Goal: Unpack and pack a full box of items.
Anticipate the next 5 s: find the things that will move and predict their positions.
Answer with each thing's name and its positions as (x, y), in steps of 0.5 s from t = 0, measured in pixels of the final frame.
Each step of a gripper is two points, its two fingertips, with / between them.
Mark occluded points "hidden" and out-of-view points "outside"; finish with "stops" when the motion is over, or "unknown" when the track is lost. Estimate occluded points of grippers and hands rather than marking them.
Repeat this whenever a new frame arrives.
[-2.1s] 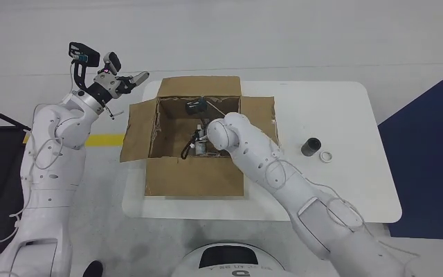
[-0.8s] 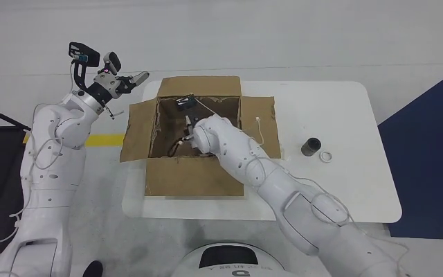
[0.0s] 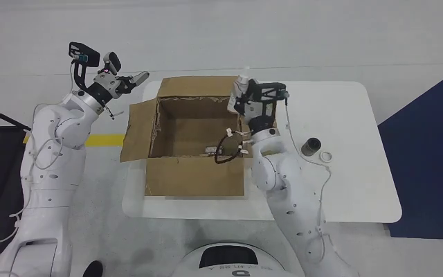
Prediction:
white glue bottle: (238, 92) (328, 108) (342, 119) (338, 127) (333, 136) hidden hidden (327, 138) hidden hidden hidden
robot's right gripper: (235, 82)/(246, 81) (330, 95)/(340, 99) (378, 120)/(386, 126) (343, 124)/(351, 128) (334, 125)/(342, 129) (331, 126)/(338, 130) (327, 126)/(343, 134) (329, 113)/(350, 124) (266, 89)/(284, 90) (212, 99)/(244, 93) (188, 131)/(219, 113)

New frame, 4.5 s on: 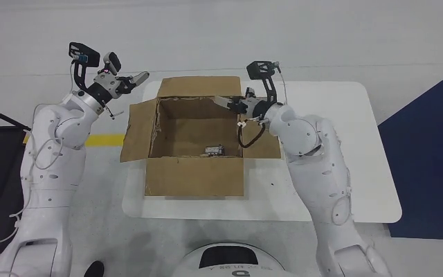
silver metal part: (215, 151) (215, 151) (215, 151) (215, 151) (215, 151) (207, 140) (204, 123) (246, 103) (325, 121) (346, 132) (351, 134)
robot's right gripper: (212, 99)/(244, 93) (188, 131)/(219, 113) (202, 140)/(221, 133) (213, 144)/(229, 139) (217, 149)/(225, 147) (208, 135)/(210, 134) (203, 120)/(205, 119) (245, 102)/(247, 102) (338, 123)/(340, 124) (354, 138)/(355, 139) (349, 137)/(350, 138)

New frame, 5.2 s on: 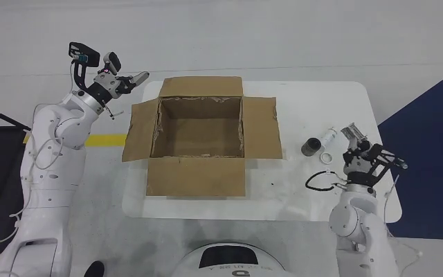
silver metal part: (353, 134) (355, 140) (356, 146) (356, 152) (351, 155) (347, 156) hidden hidden hidden (343, 158) (343, 157)
robot's right gripper: (358, 138)/(360, 139) (354, 140)/(357, 140) (355, 147)/(357, 146) (352, 153)/(354, 152) (348, 155)/(350, 154) (342, 158)/(353, 149) (327, 143)/(359, 134) (313, 139)/(358, 138) (313, 139)/(358, 138) (335, 144)/(370, 152) (331, 149)/(363, 154)

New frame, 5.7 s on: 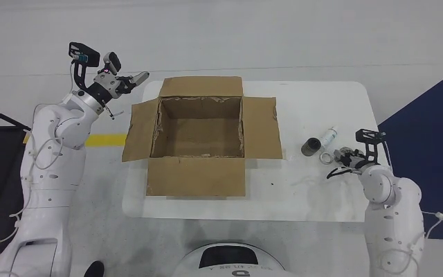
silver metal part: (344, 155) (344, 142) (340, 136) (334, 136) (331, 136) (331, 136) (322, 132) (291, 129) (248, 131) (213, 132) (206, 140)
robot's right gripper: (338, 152)/(352, 154) (345, 138)/(358, 140) (319, 134)/(332, 131) (319, 134)/(332, 131) (319, 134)/(332, 131) (319, 134)/(332, 131) (319, 134)/(332, 131) (251, 120)/(263, 113) (208, 136)/(219, 126) (206, 133)/(218, 124) (202, 134)/(218, 122)

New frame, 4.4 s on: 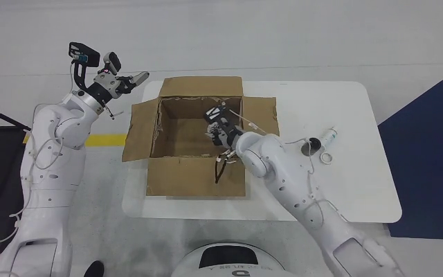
silver metal part: (214, 132) (207, 138) (201, 147) stops
black cylinder: (311, 147) (311, 147) (311, 147) (311, 147) (311, 147) (310, 147) (309, 146) (307, 146) (281, 139) (255, 132) (232, 126)
robot's right gripper: (208, 132)/(219, 123) (204, 134)/(216, 125) (198, 131)/(231, 106) (303, 125)/(338, 115) (323, 134)/(358, 137) (316, 141)/(335, 142) (314, 143)/(324, 143) (315, 142)/(316, 142) (318, 136)/(318, 136) (295, 120)/(295, 120) (234, 117)/(234, 116)

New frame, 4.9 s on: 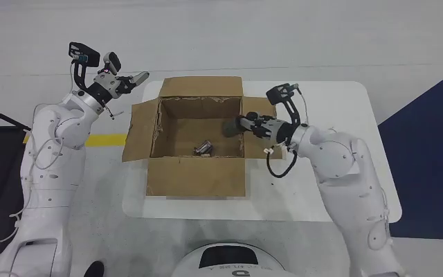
white glue bottle: (327, 138) (327, 138) (327, 138) (327, 138) hidden hidden (327, 138) hidden hidden (324, 121) (312, 117)
silver metal part: (204, 148) (204, 148) (211, 149) (215, 150) (215, 150) (212, 148) stops
black cylinder: (235, 127) (220, 123) (218, 128) stops
robot's right gripper: (243, 119)/(243, 119) (226, 115)/(226, 115) (211, 122)/(222, 118) (209, 107)/(229, 101) (292, 115)/(319, 119) (296, 116)/(332, 125) (316, 117)/(353, 134) (314, 124)/(349, 138) (325, 130)/(333, 132) (321, 112)/(326, 116) (322, 110)/(326, 113)

